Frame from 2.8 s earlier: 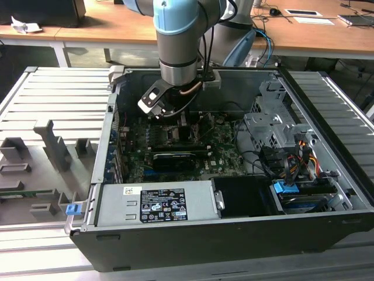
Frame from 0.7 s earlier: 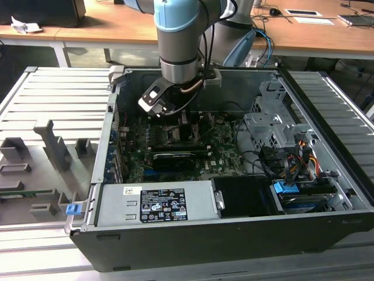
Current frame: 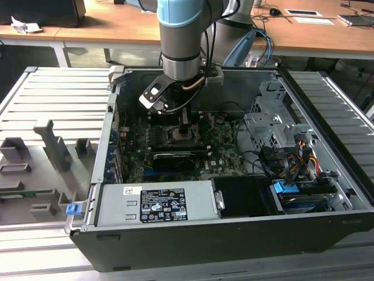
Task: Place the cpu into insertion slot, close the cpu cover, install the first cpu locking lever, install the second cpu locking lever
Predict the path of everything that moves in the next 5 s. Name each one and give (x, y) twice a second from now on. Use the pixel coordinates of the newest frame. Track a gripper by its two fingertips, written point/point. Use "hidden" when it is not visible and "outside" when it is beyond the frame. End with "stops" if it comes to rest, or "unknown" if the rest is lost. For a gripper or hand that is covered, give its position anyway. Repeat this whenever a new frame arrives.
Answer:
gripper: (183, 136)/(183, 133) (183, 134)/(183, 134) (183, 134)/(183, 134) (183, 134)/(183, 134) (184, 134)/(184, 134) (184, 134)/(184, 134) (185, 132)/(184, 132) (185, 128)/(185, 128) stops

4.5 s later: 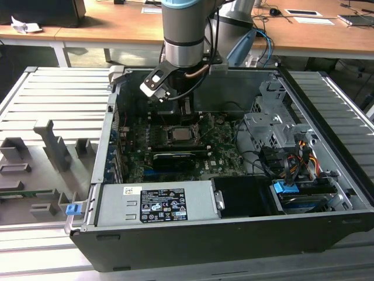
gripper: (185, 126)/(185, 126) (185, 126)/(185, 126) (185, 126)/(185, 126) (186, 125)/(186, 125) (186, 121)/(186, 121) (186, 118)/(186, 118) (187, 117)/(187, 117) (188, 117)/(188, 117) (189, 116)/(189, 116) (189, 114)/(189, 114) (190, 113)/(190, 113)

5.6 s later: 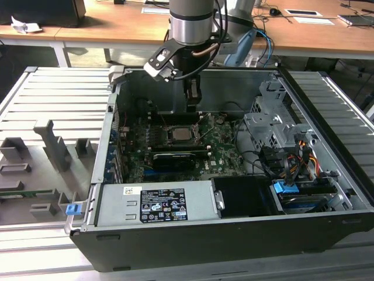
gripper: (190, 113)/(190, 113) (191, 113)/(191, 113) (192, 112)/(192, 112) (193, 111)/(193, 111) (196, 111)/(196, 111) (199, 111)/(199, 111) stops

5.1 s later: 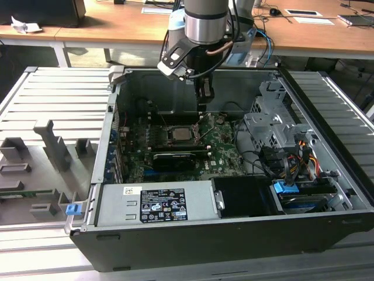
gripper: (201, 113)/(201, 112) (206, 116)/(206, 116) (214, 119)/(214, 118) (216, 119)/(216, 119) (218, 119)/(218, 119) (221, 119)/(221, 119) (221, 122)/(221, 122) (220, 123)/(220, 123) stops

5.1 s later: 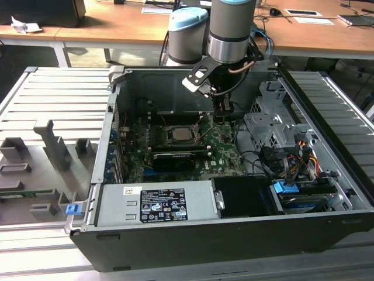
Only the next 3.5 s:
metal CPU socket cover: (203, 126) (202, 126) (201, 126) (199, 125) (198, 125) (197, 125) (195, 126) (186, 132)
gripper: (217, 123)/(217, 123) (214, 123)/(214, 123) (212, 123)/(212, 123) (209, 124)/(209, 123) (207, 124)/(207, 124) (206, 124)/(205, 124) (202, 125)/(202, 125) (195, 126)/(195, 125)

